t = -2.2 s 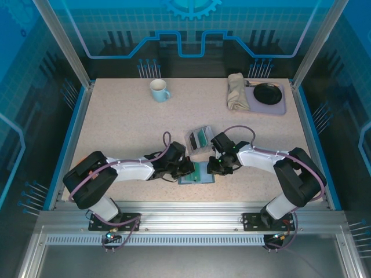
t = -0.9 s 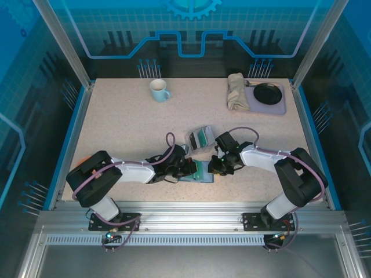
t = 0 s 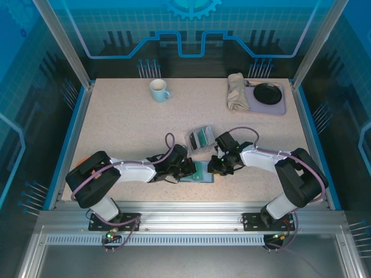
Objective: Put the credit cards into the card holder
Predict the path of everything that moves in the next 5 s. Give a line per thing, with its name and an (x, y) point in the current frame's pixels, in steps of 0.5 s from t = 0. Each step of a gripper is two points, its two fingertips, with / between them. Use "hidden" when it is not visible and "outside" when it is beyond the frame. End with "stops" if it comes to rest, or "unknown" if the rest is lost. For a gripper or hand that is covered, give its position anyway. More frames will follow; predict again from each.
robot's left gripper: (195, 170)/(195, 170) (198, 171)/(199, 171) (196, 173)/(198, 173) (197, 173)/(200, 173) (197, 173)/(200, 173) (197, 174)/(202, 173) (196, 174)/(200, 174) (195, 175)/(199, 175) (196, 175)/(197, 175) (198, 176)/(199, 175) (192, 172)/(198, 172)

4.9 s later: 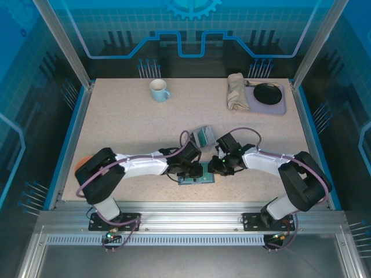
robot's left gripper: (195, 174)/(200, 174) (171, 170)/(184, 166) (173, 175)/(186, 170) (178, 174)/(187, 170) (182, 170)/(189, 166) (185, 168)/(188, 167) (184, 168)/(187, 167) (192, 165)/(194, 165) (205, 174)/(214, 173) (199, 165)/(210, 163) (190, 170)/(201, 168)
robot's right gripper: (210, 171)/(214, 172) (212, 166)/(223, 167) (210, 171)/(220, 171) (210, 172)/(216, 172) (209, 172)/(215, 172) (212, 172)/(221, 172) (219, 167)/(225, 167) (224, 170)/(224, 170) stops

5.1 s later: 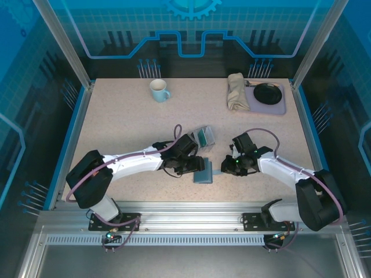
robot's left gripper: (189, 170)/(201, 168) (189, 171)/(201, 169) (189, 174)/(199, 172) (190, 175)/(199, 173) (193, 174)/(200, 173) (195, 173)/(201, 172) (195, 173)/(200, 172) (195, 173)/(200, 172) (195, 173)/(200, 173) (190, 169)/(198, 168) (135, 141)/(156, 138)
robot's right gripper: (223, 170)/(225, 171) (223, 171)/(225, 172) (222, 169)/(222, 169) (218, 167)/(218, 167) (211, 169)/(211, 169) (207, 170)/(207, 170) (207, 169)/(207, 170) (206, 170)/(206, 170) (206, 171)/(206, 171) (205, 163)/(214, 166) (241, 138)/(263, 137)

